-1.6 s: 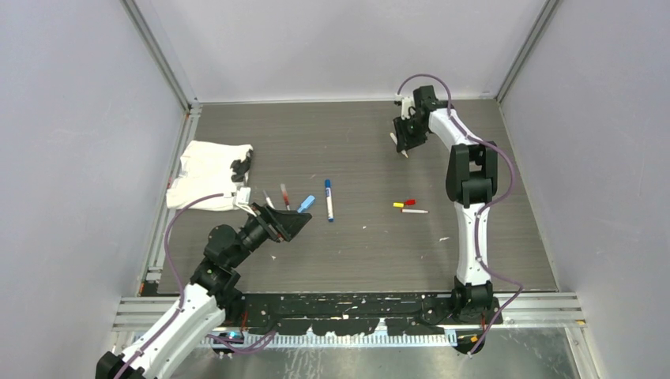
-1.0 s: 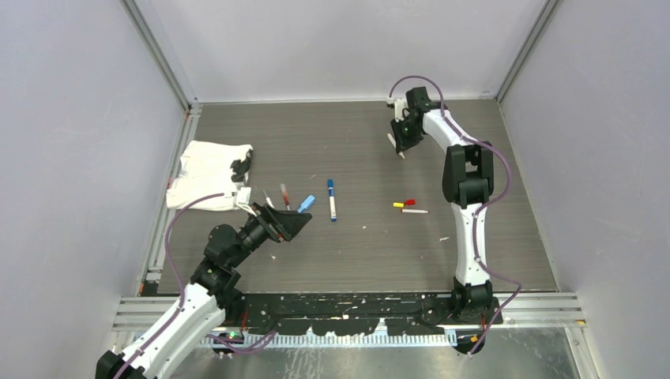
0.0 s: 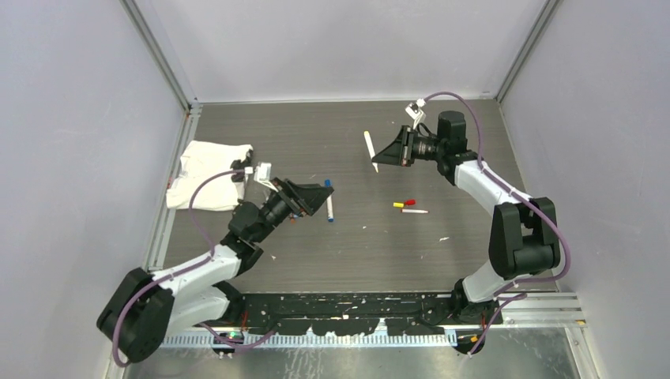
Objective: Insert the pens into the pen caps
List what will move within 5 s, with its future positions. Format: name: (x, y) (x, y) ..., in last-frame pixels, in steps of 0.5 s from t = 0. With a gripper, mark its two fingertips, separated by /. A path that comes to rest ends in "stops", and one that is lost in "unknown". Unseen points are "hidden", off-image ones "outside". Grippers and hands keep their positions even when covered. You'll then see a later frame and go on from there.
white pen with yellow tip: (371, 152) (362, 156) (354, 161) (350, 166) (347, 176) (343, 204) (342, 224) (343, 230) (349, 239) (356, 246) (365, 225)
robot's left gripper: (320, 185)/(332, 187) (340, 157)/(350, 158) (349, 154)/(354, 154) (357, 158)/(357, 158) (342, 169)/(343, 170) (337, 205)/(339, 206) (346, 227)/(347, 227) (351, 230)/(352, 230) (352, 234)/(353, 234) (347, 224)/(352, 226) (332, 198)/(343, 209)
robot's right gripper: (373, 159)/(374, 159) (361, 165)/(362, 165) (357, 169)/(357, 169) (355, 171)/(355, 171) (364, 188)/(367, 179) (381, 217)/(376, 194) (369, 221)/(357, 201) (360, 234)/(348, 220) (354, 232)/(351, 228) (365, 243)/(362, 239) (377, 236)/(375, 232)

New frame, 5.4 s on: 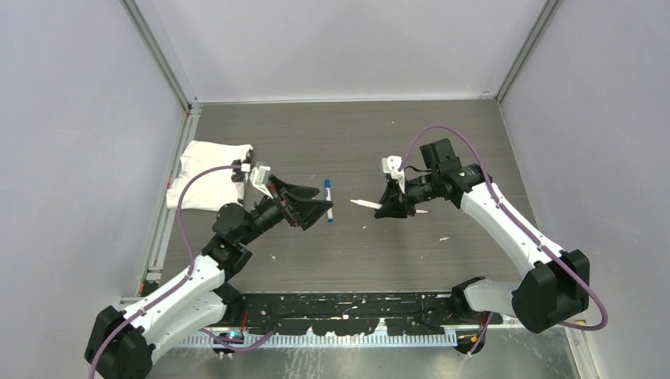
white pen with yellow tip: (372, 205) (364, 187) (361, 179) (359, 182) (356, 182) (359, 185) (362, 188) (370, 181) (381, 171) (408, 165) (441, 160)
robot's left gripper: (318, 190)/(331, 201) (333, 183)/(343, 189) (348, 175)/(358, 175) (355, 171)/(357, 171) (352, 168)/(353, 169) (363, 175)/(363, 176) (363, 176)/(364, 177) (362, 172)/(362, 173) (347, 176)/(352, 180) (349, 188)/(362, 197) (385, 205)/(391, 221)
robot's right gripper: (374, 215)/(374, 211) (361, 199)/(361, 197) (359, 194)/(360, 191) (358, 198)/(359, 195) (355, 208)/(356, 198) (352, 203)/(352, 200) (352, 201)/(352, 199) (352, 200)/(352, 199) (363, 192)/(363, 190) (411, 171)/(413, 169) (436, 170)/(439, 169)

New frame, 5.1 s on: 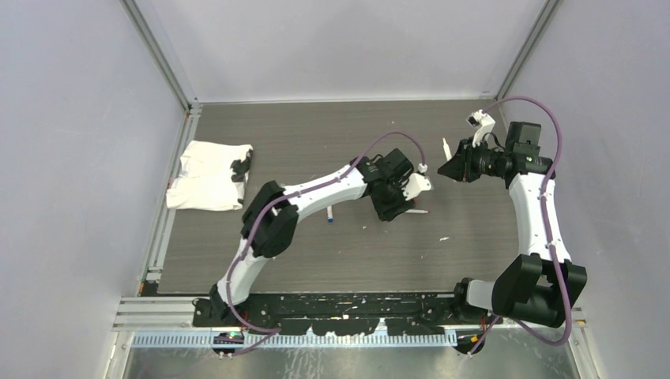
yellow pen cap: hidden hidden hidden hidden (399, 204) (399, 204) (395, 205) (385, 209) (370, 213) (356, 218) (351, 218)
robot's left gripper: (387, 207)/(392, 220) (395, 206)/(397, 216) (398, 204)/(400, 213) (392, 208)/(392, 218) (394, 198)/(392, 212) (402, 199)/(401, 210) (399, 206)/(399, 208) (357, 218)/(359, 220) (349, 217)/(355, 221) stops

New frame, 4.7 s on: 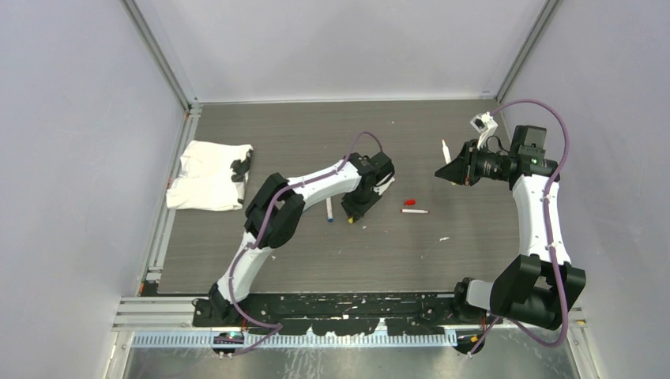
white pen with yellow tip: (449, 161) (444, 163) (414, 178) (389, 192) (372, 199) (362, 202) (362, 200) (362, 200) (364, 199) (367, 203) (370, 203)
yellow pen cap: (352, 219) (351, 218) hidden (333, 183) (338, 179) (344, 178) (347, 179) (348, 180) (352, 180) (355, 185) (360, 186)
robot's left gripper: (351, 218)/(356, 222) (351, 220)/(352, 221) (339, 213)/(340, 214) (333, 185)/(334, 184) (337, 176)/(337, 175) (344, 177)/(344, 176) (347, 177)/(348, 175) (348, 178)/(349, 177) (351, 181)/(352, 179) (356, 187)/(357, 186) (361, 191)/(362, 190)
robot's right gripper: (436, 173)/(439, 172) (433, 174)/(435, 173) (402, 191)/(404, 189) (377, 204)/(378, 202) (357, 218)/(359, 217) (356, 216)/(357, 214) (356, 214)/(357, 213) (356, 214)/(358, 213) (357, 213)/(358, 211) (360, 215)/(362, 213) (365, 217)/(367, 215)

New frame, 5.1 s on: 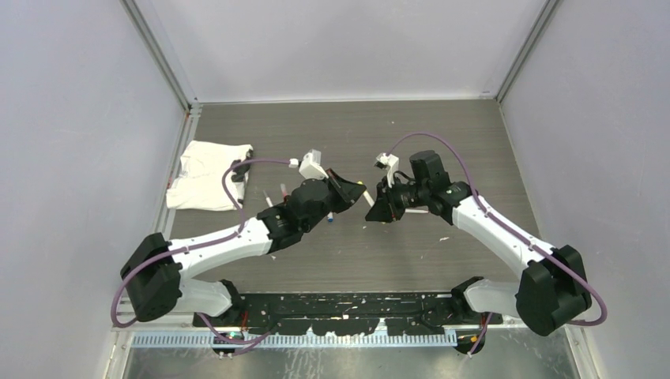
white pen with yellow tip: (372, 203) (370, 192) (372, 195) (374, 198) (374, 198) (374, 201) (374, 208) (375, 211) (378, 214) (383, 220) (385, 224)
yellow pen cap: (361, 186) (360, 176) (361, 179) (362, 182) (363, 183) (363, 186) (362, 194) (362, 199) (364, 202) (370, 207) (376, 207)
robot's left gripper: (363, 189)/(364, 189) (365, 196)/(374, 193) (337, 197)/(357, 204) (353, 172)/(371, 179) (367, 173)/(371, 175) (367, 178)/(368, 178) (365, 185)/(366, 186) (366, 190)/(367, 190) (365, 194)/(367, 194) (373, 202)/(375, 201) (381, 202)/(382, 202)
robot's right gripper: (366, 217)/(367, 214) (362, 207)/(363, 204) (365, 208)/(365, 205) (366, 213)/(366, 210) (366, 213)/(366, 210) (365, 215)/(365, 212) (366, 221)/(366, 219) (368, 225)/(368, 222) (371, 225)/(371, 222) (380, 231)/(381, 229) (376, 236)/(377, 233)

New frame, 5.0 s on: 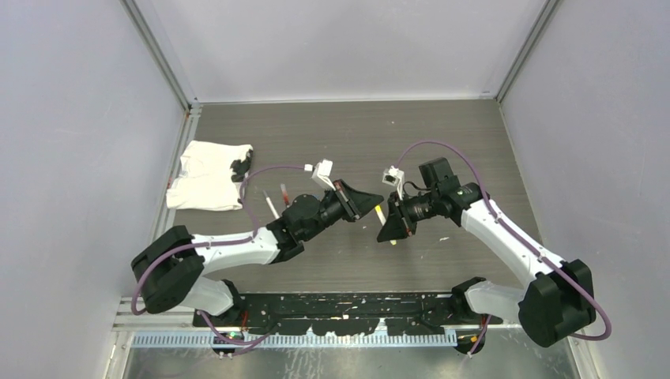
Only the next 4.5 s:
white pen with yellow tip: (385, 224) (385, 224) (390, 228) (399, 235) (402, 237) (397, 233) (390, 219) (388, 205) (387, 190) (386, 182)
yellow pen cap: (377, 207) (376, 208) (379, 215) (385, 226) (385, 226) (381, 224) hidden hidden (378, 162) (378, 160)
robot's left gripper: (382, 202)/(384, 202) (381, 205)/(383, 205) (389, 202)/(390, 204) (387, 223)/(388, 224) (388, 223)/(390, 223) (383, 220)/(385, 220) (368, 208)/(379, 206) (352, 199)/(367, 203) (363, 215)/(375, 224) (389, 191)/(398, 196)
robot's right gripper: (377, 236)/(378, 234) (377, 235)/(378, 232) (375, 230)/(376, 227) (386, 238)/(388, 235) (380, 234)/(381, 231) (378, 233)/(378, 229) (370, 219)/(370, 215) (368, 209)/(368, 206) (369, 176)/(371, 174) (369, 170)/(371, 169)

